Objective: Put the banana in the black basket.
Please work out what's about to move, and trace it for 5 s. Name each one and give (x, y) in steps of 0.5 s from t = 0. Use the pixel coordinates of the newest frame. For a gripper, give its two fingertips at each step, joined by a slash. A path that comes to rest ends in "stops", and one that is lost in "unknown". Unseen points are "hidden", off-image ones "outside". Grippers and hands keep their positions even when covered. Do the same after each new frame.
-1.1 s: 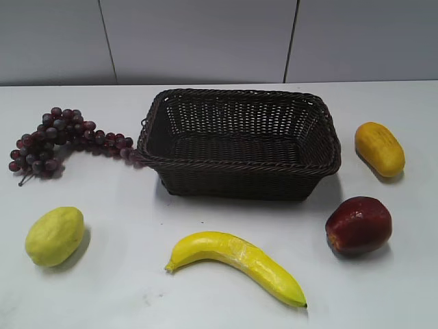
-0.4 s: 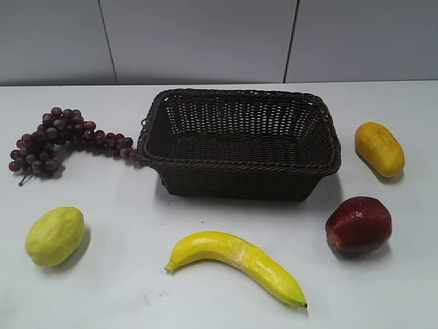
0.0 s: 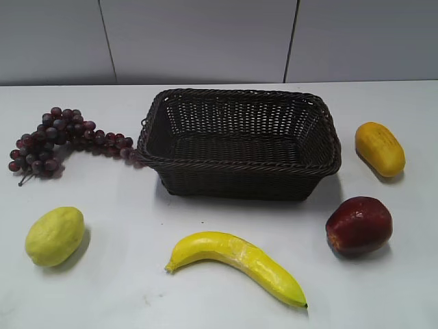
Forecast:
yellow banana: (239, 263) (239, 263) (239, 263) (239, 262) (240, 262) (234, 219) (216, 120) (220, 117) (228, 133) (234, 146) (233, 146)
robot's right gripper: outside (337, 229)/(362, 195) (264, 266)/(283, 229) (265, 292)/(283, 257) (264, 289)/(277, 264) (261, 267)/(273, 248) (240, 147)/(251, 129) (256, 108)/(263, 91) (248, 131)/(261, 99) (300, 119)/(323, 90) (408, 98)/outside

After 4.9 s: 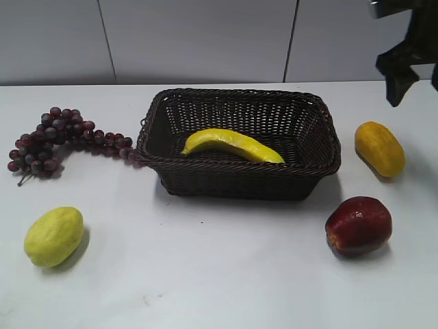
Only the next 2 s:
robot's right gripper: (394, 102)/(434, 91) outside outside (290, 121)/outside outside

